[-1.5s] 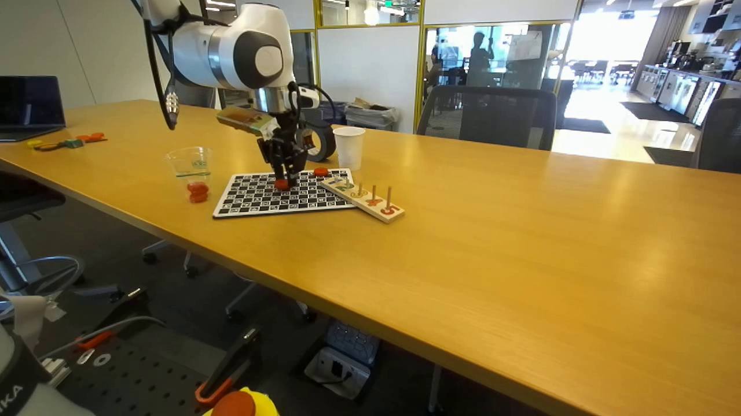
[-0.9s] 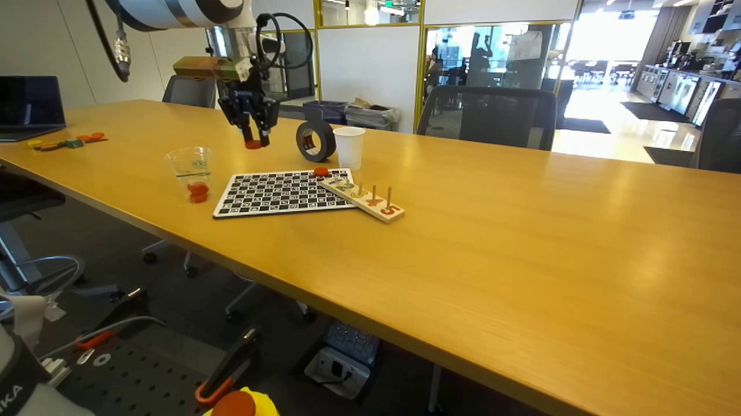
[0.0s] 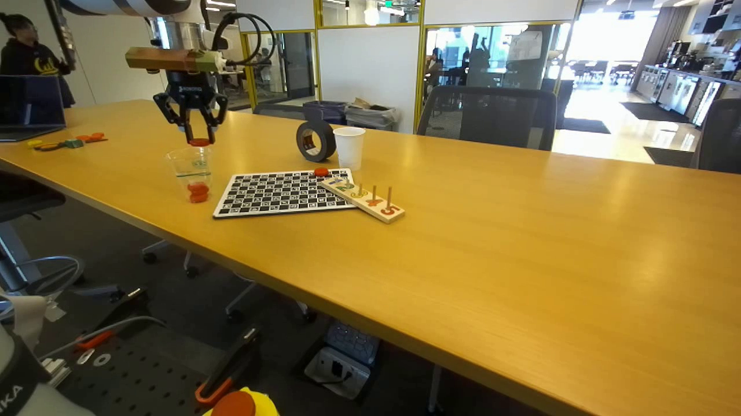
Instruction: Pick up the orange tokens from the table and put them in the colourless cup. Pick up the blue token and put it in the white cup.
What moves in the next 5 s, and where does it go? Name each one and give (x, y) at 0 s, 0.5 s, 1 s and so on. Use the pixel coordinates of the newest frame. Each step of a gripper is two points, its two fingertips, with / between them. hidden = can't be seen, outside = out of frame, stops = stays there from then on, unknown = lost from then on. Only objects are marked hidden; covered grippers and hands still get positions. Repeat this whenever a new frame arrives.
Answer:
orange round token: (199, 142) (190, 148) (197, 185) stops
gripper: (212, 142)/(194, 142) (202, 145)/(182, 146) (210, 147)/(177, 147) (264, 122)/(224, 128) (313, 125)/(278, 132) (332, 143)/(300, 148) (336, 158)/(304, 159) (336, 165)/(305, 164) (334, 170)/(303, 168) (328, 174)/(308, 172) (327, 174)/(313, 172)

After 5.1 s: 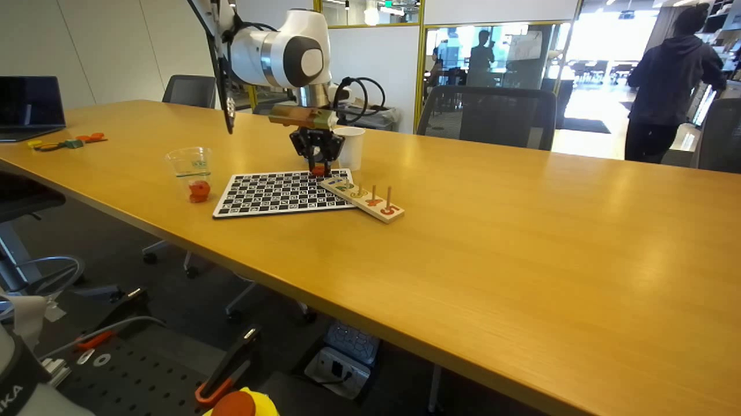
orange round token: (320, 171) (280, 152) (240, 137) (201, 132) (192, 136) (191, 153) (193, 181) stops
gripper: (327, 173)/(313, 171) (299, 148)/(284, 147) (243, 140)/(226, 142) (212, 131)/(194, 134) (202, 137)/(182, 140) (200, 141)/(181, 143) (222, 137)/(180, 139) (229, 119)/(183, 123) (189, 71)/(145, 76) (158, 63)/(123, 66) (167, 87)/(119, 87)

